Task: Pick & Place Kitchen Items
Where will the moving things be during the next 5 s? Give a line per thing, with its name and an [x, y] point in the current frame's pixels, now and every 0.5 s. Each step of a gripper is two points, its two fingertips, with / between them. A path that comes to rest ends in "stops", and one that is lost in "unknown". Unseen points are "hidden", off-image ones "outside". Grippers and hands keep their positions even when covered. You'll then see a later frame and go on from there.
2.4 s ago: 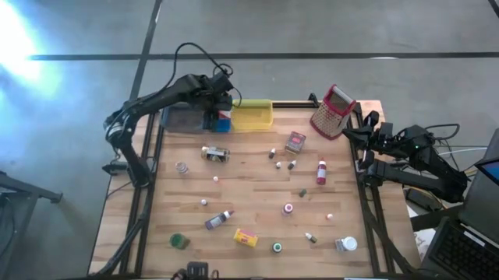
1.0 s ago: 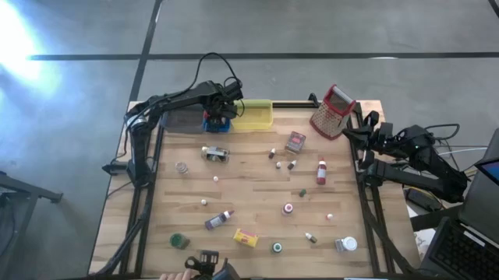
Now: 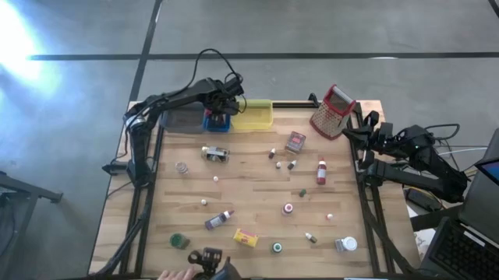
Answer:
robot's left gripper: [220, 104]/[217, 115] [215, 99]/[213, 110] [212, 100]/[213, 112] [218, 114]/[216, 125] [208, 126]/[206, 138] [205, 145]/[203, 156] [208, 146]/[205, 156] [204, 143]/[202, 154] [207, 144]/[205, 154] [208, 145]/[208, 156] [212, 148]/[212, 158]

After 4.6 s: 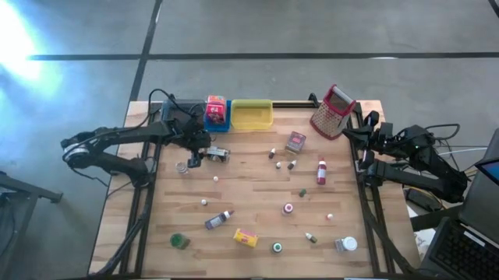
spice jar with tan lid: [216, 154] [218, 154] [220, 153] [220, 151] [220, 149] [214, 139] [196, 121] [179, 110] [173, 109] [172, 111] [168, 111]
robot's left gripper: [209, 145]/[208, 156] [213, 149]/[212, 159] [213, 147]/[214, 159] [217, 148]/[217, 161] [217, 147]/[217, 160] [204, 133]/[205, 147] [183, 110]/[186, 125] [171, 97]/[173, 112] [170, 99]/[171, 113] [169, 106]/[168, 119] [166, 103]/[165, 116]

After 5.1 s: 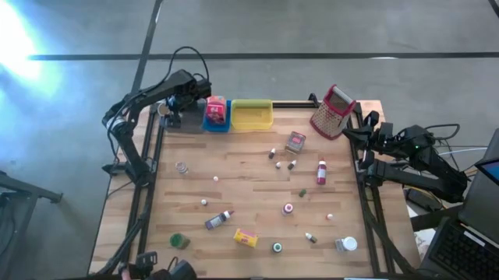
robot's left gripper: [166, 103]/[165, 116] [161, 107]/[159, 120] [164, 111]/[161, 124] [165, 109]/[161, 122] [165, 109]/[161, 123] [170, 100]/[168, 116] [174, 97]/[177, 115] [190, 113]/[191, 129] [206, 133]/[192, 146] [204, 143]/[187, 159] [218, 132]/[216, 153]

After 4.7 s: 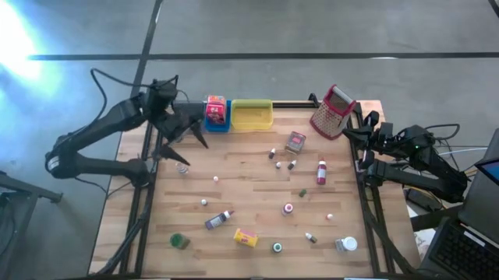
robot's left gripper: [211, 148]/[194, 165] [211, 138]/[209, 159] [206, 144]/[205, 164] [205, 146]/[206, 165] [207, 151]/[208, 169] [212, 154]/[213, 171] [200, 156]/[201, 173] [198, 156]/[200, 173] [195, 143]/[197, 161] [183, 136]/[188, 154] [183, 136]/[187, 154]

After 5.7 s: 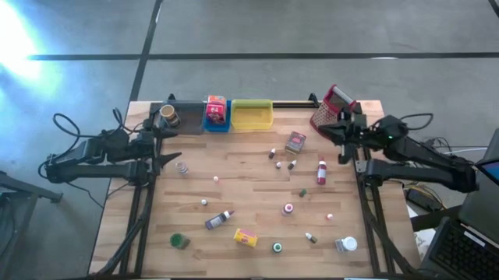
robot's right gripper: [317, 128]/[317, 128] [296, 129]/[296, 127] [280, 135]/[282, 131] [276, 143]/[278, 138] [277, 152]/[279, 148] [276, 160]/[279, 154] [276, 163]/[278, 158] [277, 165]/[279, 161] stops

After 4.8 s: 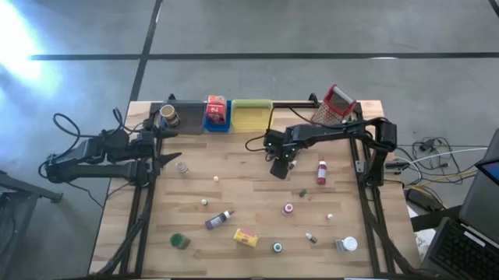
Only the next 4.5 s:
robot's right gripper: [277, 167]/[279, 162] [278, 168]/[280, 164] [276, 167]/[278, 162] [277, 166]/[278, 163] [277, 166]/[278, 163] [277, 166]/[278, 163] [277, 166]/[278, 163] [270, 159]/[271, 156] [258, 127]/[259, 125] [248, 111]/[249, 109]

